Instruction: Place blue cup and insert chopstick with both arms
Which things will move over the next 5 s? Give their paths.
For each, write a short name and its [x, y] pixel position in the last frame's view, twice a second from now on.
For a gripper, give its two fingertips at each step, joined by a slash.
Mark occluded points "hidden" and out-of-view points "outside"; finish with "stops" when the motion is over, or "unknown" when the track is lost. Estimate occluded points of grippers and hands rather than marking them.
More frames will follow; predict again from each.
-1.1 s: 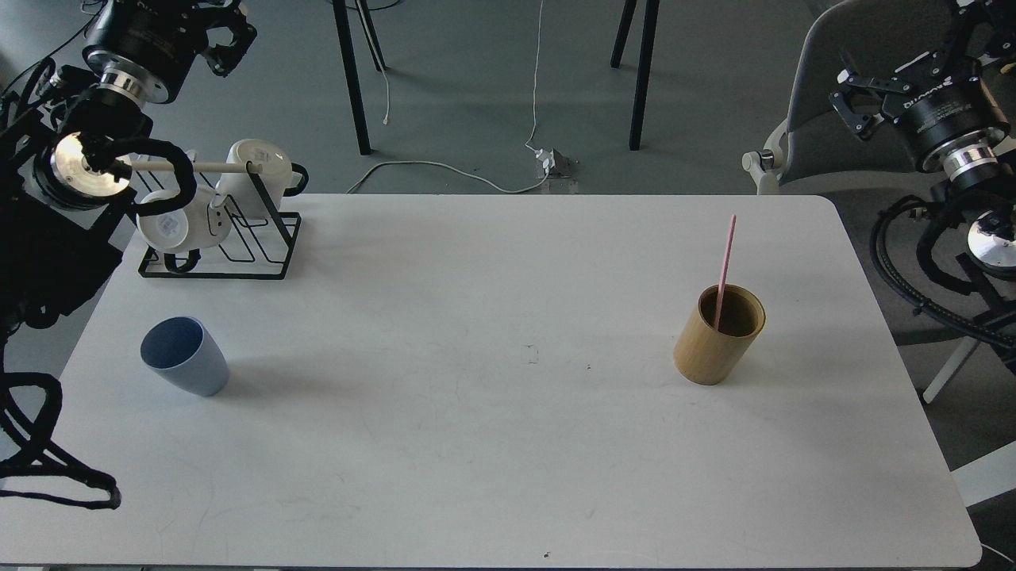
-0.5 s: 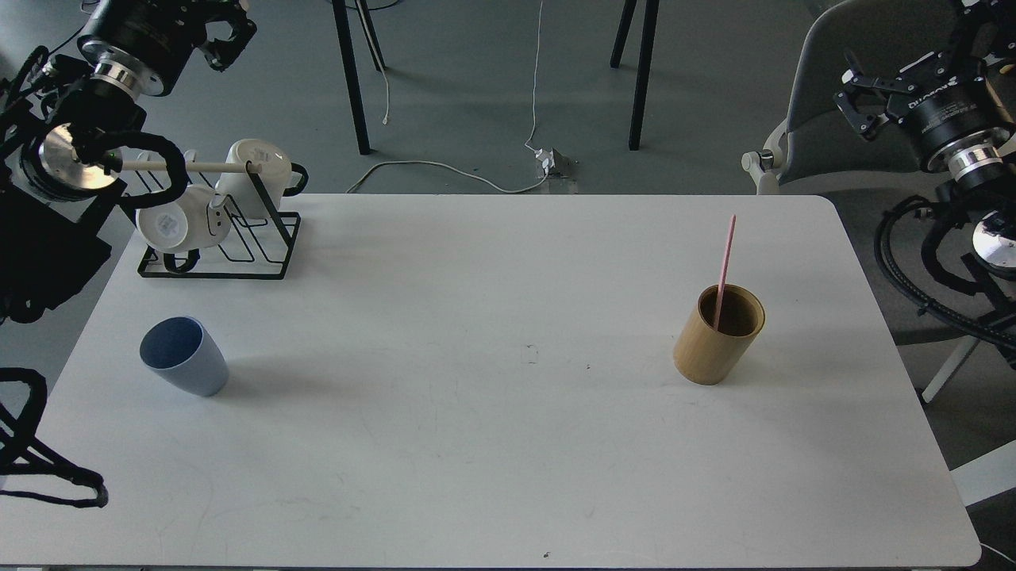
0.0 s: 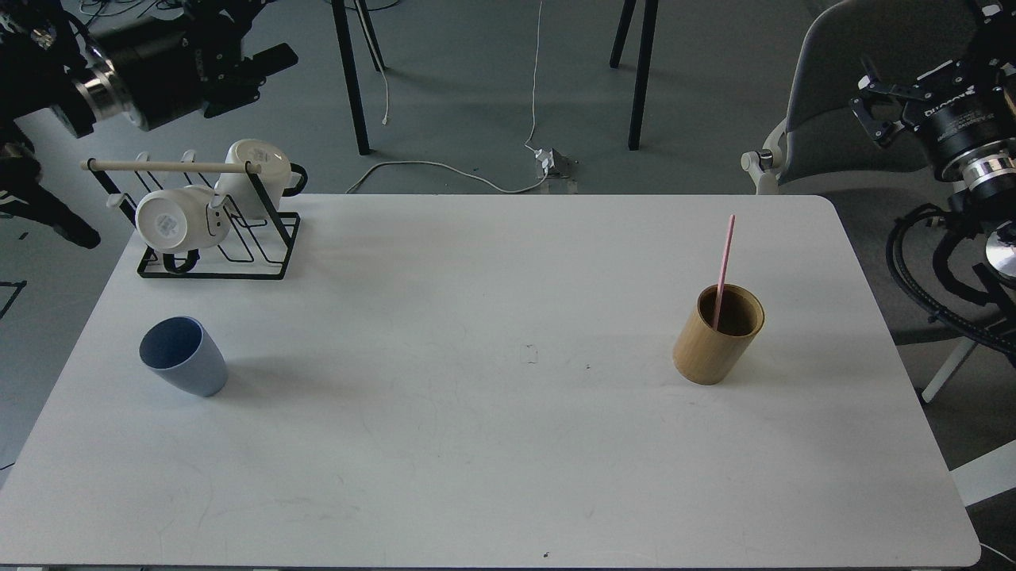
blue cup: [184, 355] [184, 355] [184, 355] [227, 349] [361, 330] [495, 311] [570, 372] [573, 380] stops
robot's left gripper: outside/[288, 64] [195, 218]/[148, 219] [164, 328]/[117, 321] [162, 341]/[158, 341] [224, 265]/[224, 264] [475, 271]/[474, 269] [556, 334]/[555, 330] [567, 360]/[554, 338] [591, 250]/[540, 238] [478, 11]/[483, 87] outside/[356, 11]
robot's right gripper: outside/[870, 53] [981, 9]/[887, 62] [973, 13]/[880, 65] [975, 13]/[882, 65] [985, 4]/[890, 57] outside/[902, 19] outside/[898, 16] outside/[889, 23] outside/[892, 2] [798, 54]/[838, 76] [714, 217]/[756, 209]

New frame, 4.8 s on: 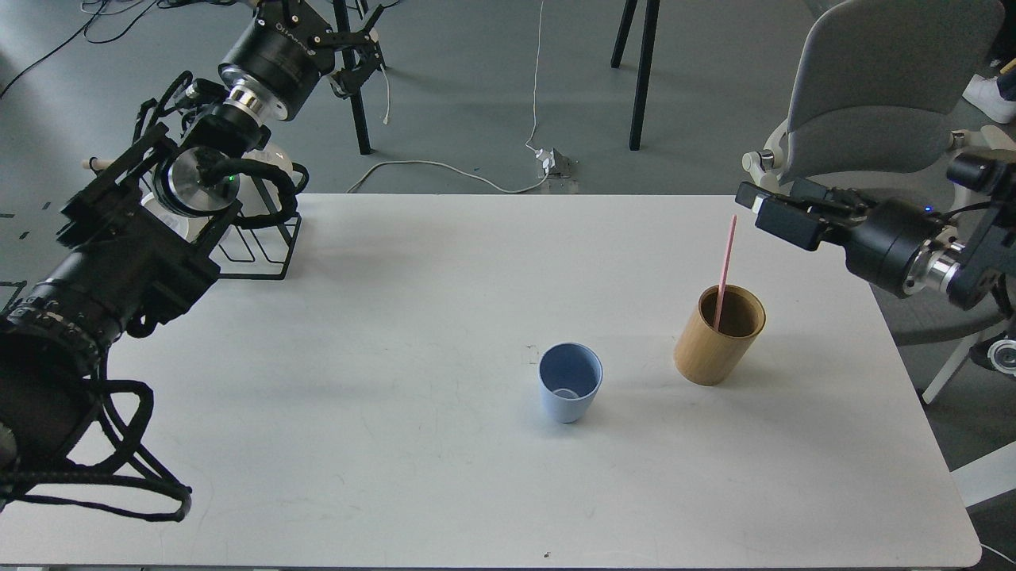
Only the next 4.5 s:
pink chopstick: [722, 290] [722, 290] [734, 275] [747, 256] [670, 174] [597, 256] [579, 304] [579, 332] [587, 344] [585, 344]
robot's left gripper: outside/[386, 18] outside/[323, 20] outside/[317, 24] outside/[297, 16] outside/[296, 11] outside stops
robot's right gripper: [744, 182]/[789, 179] [706, 248]/[736, 242] [718, 263]/[721, 263] [744, 230]/[745, 230] [692, 64]/[693, 64] [587, 233]/[587, 232] [572, 263]/[574, 263] [572, 296]/[585, 292] [572, 235]/[616, 231] outside

